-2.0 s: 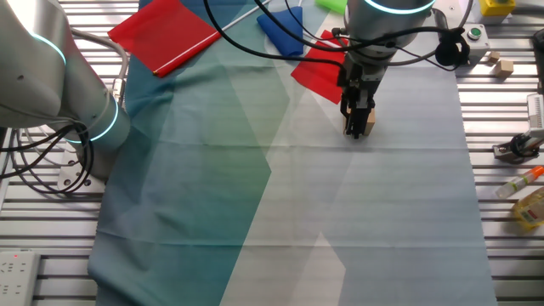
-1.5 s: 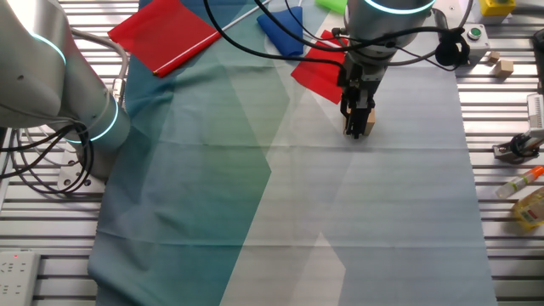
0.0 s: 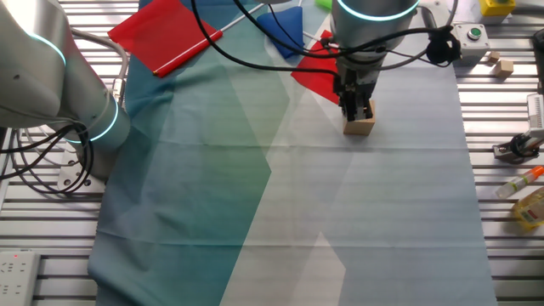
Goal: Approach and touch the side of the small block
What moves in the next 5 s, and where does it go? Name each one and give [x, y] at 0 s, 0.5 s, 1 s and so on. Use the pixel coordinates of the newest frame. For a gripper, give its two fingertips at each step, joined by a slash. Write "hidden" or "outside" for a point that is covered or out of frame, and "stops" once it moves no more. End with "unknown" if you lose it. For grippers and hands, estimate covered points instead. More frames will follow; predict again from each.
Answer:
gripper: [347, 111]/[347, 112] [347, 112]/[347, 112] [355, 110]/[355, 110] [374, 107]/[374, 107] [384, 107]/[384, 107] stops

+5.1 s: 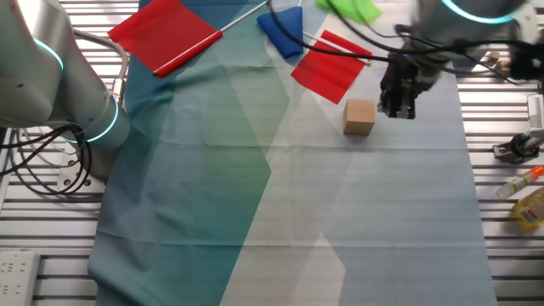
gripper: [383, 106]/[383, 106] [383, 107]/[383, 107] [383, 106]/[383, 106] [383, 110]/[383, 110] [374, 122]/[374, 122] [372, 135]/[372, 135] [370, 136]/[370, 136] [370, 133]/[370, 133] stops

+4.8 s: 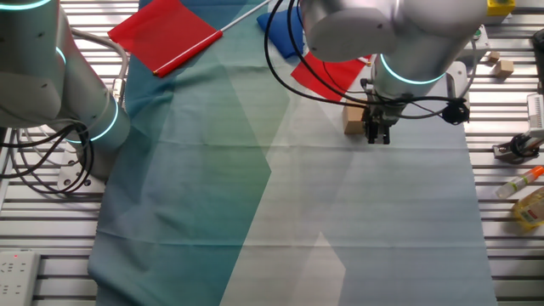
gripper: [368, 131]/[368, 131] [368, 132]/[368, 132] [369, 136]/[369, 136] [385, 129]/[385, 129] [401, 124]/[401, 124] [402, 119]/[402, 119] [395, 113]/[395, 113] [389, 116]/[389, 116] [388, 114]/[388, 114] [385, 116]/[385, 116] [380, 119]/[380, 119]

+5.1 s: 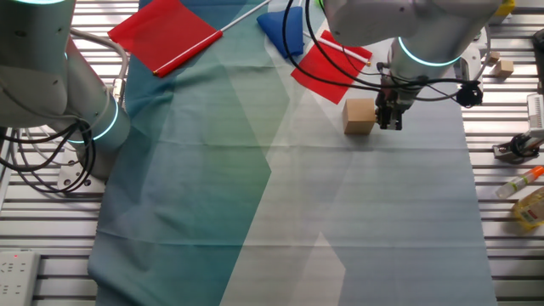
gripper: [380, 119]/[380, 119] [379, 118]/[379, 118] [378, 118]/[378, 118] [376, 118]/[376, 118] [388, 115]/[388, 115] [394, 108]/[394, 108] [389, 96]/[389, 96] [378, 96]/[378, 96] [367, 97]/[367, 97] [366, 97]/[366, 97] [363, 100]/[363, 100]

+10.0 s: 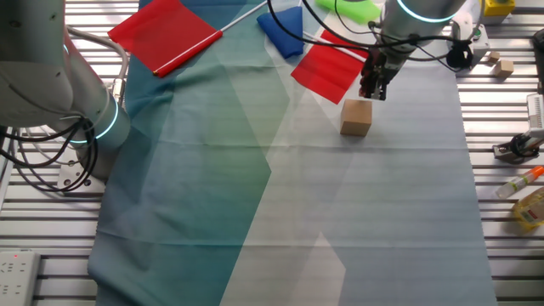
gripper: [363, 93]/[363, 93] [363, 93]/[363, 93] [350, 93]/[350, 93] [327, 99]/[327, 99] [320, 105]/[320, 105] [323, 109]/[323, 109] [332, 112]/[332, 112] [336, 112]/[336, 112] [339, 111]/[339, 111] stops

